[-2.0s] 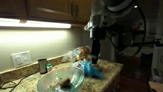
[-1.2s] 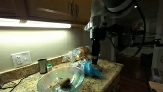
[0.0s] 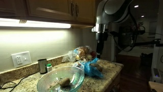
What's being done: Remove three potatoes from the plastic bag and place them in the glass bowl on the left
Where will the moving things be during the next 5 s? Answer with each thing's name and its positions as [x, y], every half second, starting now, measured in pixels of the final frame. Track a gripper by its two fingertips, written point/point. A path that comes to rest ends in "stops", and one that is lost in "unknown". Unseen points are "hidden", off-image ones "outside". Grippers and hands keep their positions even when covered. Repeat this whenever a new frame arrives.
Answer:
gripper: [100, 54]/[99, 58] [100, 55]/[98, 58] [100, 55]/[97, 58] [100, 55]/[97, 58] [101, 55]/[97, 58] [103, 58]/[99, 61] [104, 59]/[100, 62] [104, 59]/[100, 62] [104, 62]/[99, 65] [103, 63]/[98, 66] [103, 66]/[97, 69]

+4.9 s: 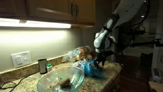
small brown potato: [99, 69] [99, 69] [99, 69] [99, 69] [99, 69] [99, 68] [98, 66] [100, 66] [102, 68] [103, 70] [103, 70]
gripper: [103, 66]/[97, 68] [101, 67]/[96, 69] [99, 68]/[96, 70] [99, 68]/[96, 70] [99, 68]/[96, 69] [98, 67]/[96, 68] [98, 64]/[95, 65] [99, 64]/[96, 65] [102, 66]/[100, 68] [104, 66]/[100, 69] [102, 63]/[97, 67]

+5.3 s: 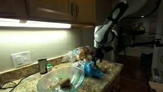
gripper: [100, 62]/[95, 65] [102, 64]/[96, 67] [105, 66]/[100, 69] [109, 67]/[104, 69] [109, 66]/[104, 69] [104, 66]/[100, 69] [103, 66]/[99, 69] [105, 67]/[101, 70] [106, 68]/[103, 71] [106, 68]/[103, 72] [104, 70]/[102, 72]

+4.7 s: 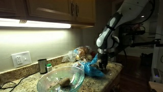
small brown potato: [104, 71] [103, 71] [103, 70] [102, 68] [99, 65] [96, 64] [90, 62] [84, 61] [80, 64] [78, 67] [74, 71]
gripper: [105, 69]/[102, 72] [104, 70]/[102, 72] [104, 70]/[102, 72] [103, 67]/[101, 69] [100, 64]/[98, 66] [96, 63]/[94, 65] [91, 62]/[88, 64] [85, 60]/[83, 62] [81, 63]/[79, 66] [79, 66]/[76, 69] [75, 70]/[73, 73]

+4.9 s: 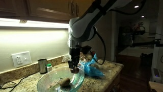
small brown potato: [75, 70] [73, 75] [71, 79] [70, 81] stops
oblong brown potato: [65, 82] [64, 82] [62, 84] [61, 84] stops
gripper: [76, 69]/[73, 72] [73, 75]/[71, 78] [72, 77]/[70, 81] [72, 74]/[68, 81] [71, 71]/[67, 77] [73, 63]/[68, 68] [79, 57]/[74, 61] [87, 56]/[83, 60] [95, 56]/[91, 59] [100, 56]/[95, 60] [100, 56]/[95, 60]

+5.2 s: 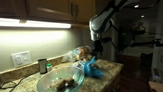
gripper: [101, 56]/[96, 60] [103, 57]/[98, 60] [102, 60]/[97, 63] [98, 64]/[96, 66] [95, 64]/[93, 67] [95, 65]/[91, 69] [96, 67]/[90, 70] [99, 68]/[92, 71] [102, 69]/[95, 72] [103, 69]/[95, 71] [101, 69]/[94, 71]

